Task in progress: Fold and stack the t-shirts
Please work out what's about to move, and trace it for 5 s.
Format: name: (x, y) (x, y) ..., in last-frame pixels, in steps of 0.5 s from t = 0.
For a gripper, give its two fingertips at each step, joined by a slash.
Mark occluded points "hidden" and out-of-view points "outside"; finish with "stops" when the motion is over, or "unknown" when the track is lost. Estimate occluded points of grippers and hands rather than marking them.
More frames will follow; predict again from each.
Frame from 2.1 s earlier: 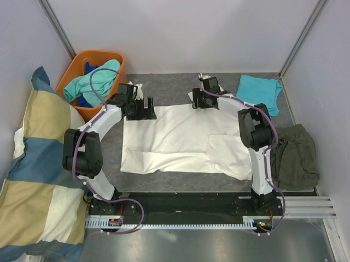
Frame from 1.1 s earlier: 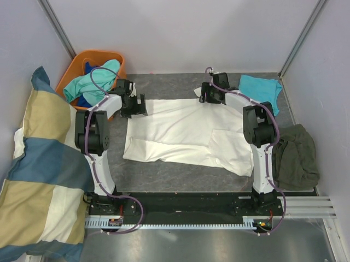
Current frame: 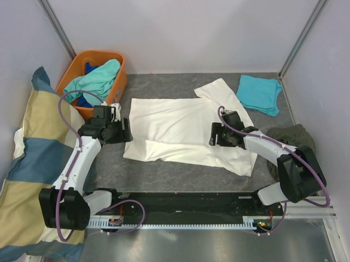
robot's left gripper: (117, 140)/(132, 138) (119, 145)/(131, 144) (124, 146)/(133, 146) (130, 148)/(134, 148) (128, 147)/(128, 147) (121, 147)/(121, 147) (116, 142)/(121, 142) (120, 132)/(126, 132) (129, 106)/(135, 105) (131, 108)/(137, 108) (132, 108)/(137, 108)
robot's right gripper: (210, 143)/(223, 144) (210, 141)/(223, 142) (210, 141)/(224, 142) (210, 141)/(224, 142) (210, 141)/(224, 143) (211, 140)/(225, 141) (211, 140)/(226, 141) (213, 135)/(228, 136) (221, 87)/(235, 90) (216, 86)/(229, 86) (217, 83)/(229, 82)

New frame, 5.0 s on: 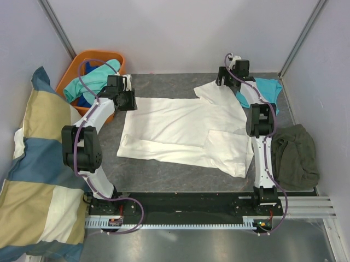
white t-shirt: (190, 130) (190, 130) (190, 130) (190, 130) (190, 130) (190, 129) (191, 128) (189, 131) (188, 135) (189, 140) (189, 142)
robot's left gripper: (132, 108)/(137, 108) (132, 110)/(138, 110) (129, 104)/(139, 104) (129, 101)/(139, 100) (128, 99)/(138, 99) (134, 98)/(134, 98) (134, 100)/(134, 100) (132, 100)/(132, 100) (130, 106)/(130, 106) (124, 113)/(124, 113) (124, 115)/(124, 115)
robot's right gripper: (217, 83)/(229, 82) (221, 84)/(223, 84) (222, 85)/(222, 85) (223, 86)/(223, 86) (225, 86)/(225, 86) (226, 87)/(226, 87) (238, 76)/(238, 76) (238, 95)/(238, 95) (243, 103)/(243, 103) (246, 126)/(246, 126) (247, 132)/(247, 132)

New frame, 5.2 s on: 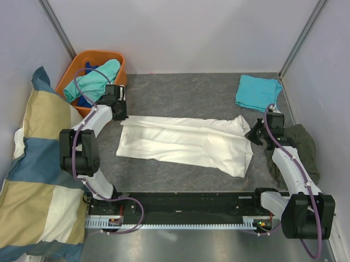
white t-shirt: (189, 142) (188, 143) (188, 143) (188, 143) (188, 143) (188, 143) (188, 143) (189, 139) (172, 126) (154, 115) (154, 115)
robot's left gripper: (123, 118)/(123, 118) (121, 129)/(122, 129) (105, 126)/(123, 122) (134, 112)/(151, 112) (186, 99)/(196, 104) (204, 114)/(211, 122) (211, 123)/(213, 126) (211, 118)/(211, 118) (151, 84)/(158, 81) (159, 89)/(172, 85) (133, 76)/(151, 75)
robot's right gripper: (246, 135)/(246, 135) (244, 138)/(249, 141) (245, 136)/(252, 140) (244, 125)/(251, 129) (245, 121)/(253, 126) (245, 122)/(254, 127) (245, 123)/(254, 128) (245, 123)/(254, 129) (244, 124)/(254, 130) (221, 130)/(231, 134) (168, 155)/(177, 156)

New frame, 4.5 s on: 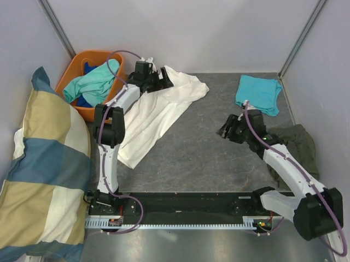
white t-shirt: (154, 115) (154, 115) (154, 115) (160, 119) (173, 129) (184, 138) stops
robot's left gripper: (160, 88)/(173, 85) (131, 77)/(150, 76) (124, 82)/(143, 82) (125, 84)/(144, 85) (126, 97)/(144, 98) (130, 112)/(147, 114) (134, 122)/(150, 123) stops
robot's right gripper: (217, 132)/(226, 135) (165, 156)/(174, 157) (144, 144)/(152, 146) (169, 153)/(169, 153) (203, 163)/(203, 163) (206, 154)/(217, 155) (191, 169)/(201, 167) (189, 183)/(198, 180) (186, 182)/(195, 180) (184, 184)/(193, 181) (183, 184)/(192, 181)

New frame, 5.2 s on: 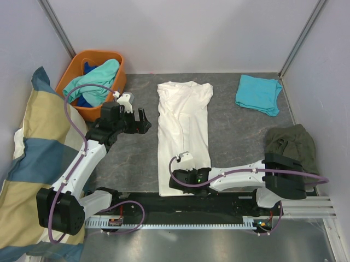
robot's left gripper: (135, 123)/(151, 124) (135, 123)/(151, 125) (135, 123)/(151, 125) (135, 124)/(151, 125) (141, 113)/(156, 113) (147, 102)/(162, 102) (151, 102)/(165, 101) (134, 99)/(147, 94) stops
robot's right gripper: (185, 185)/(190, 183) (187, 186)/(187, 186) (189, 192)/(189, 192) (185, 179)/(198, 174) (207, 117)/(220, 119) (205, 94)/(215, 96) (187, 87)/(196, 87) (165, 106)/(173, 103) (167, 111)/(175, 108) (171, 109)/(171, 109) (175, 105)/(175, 105)

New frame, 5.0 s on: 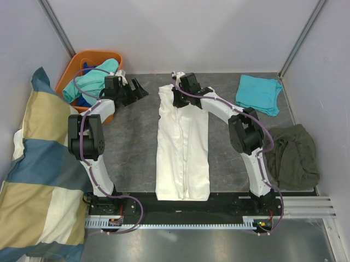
robot's right gripper: (175, 105)/(175, 105) (189, 109)/(189, 109) (198, 113)/(198, 113) (199, 111)/(205, 110) (186, 102)/(192, 100) (185, 106)/(190, 103) (181, 106)/(187, 104) (183, 109)/(188, 107) (188, 108)/(188, 108) (196, 104)/(197, 103) (201, 106)/(204, 106)

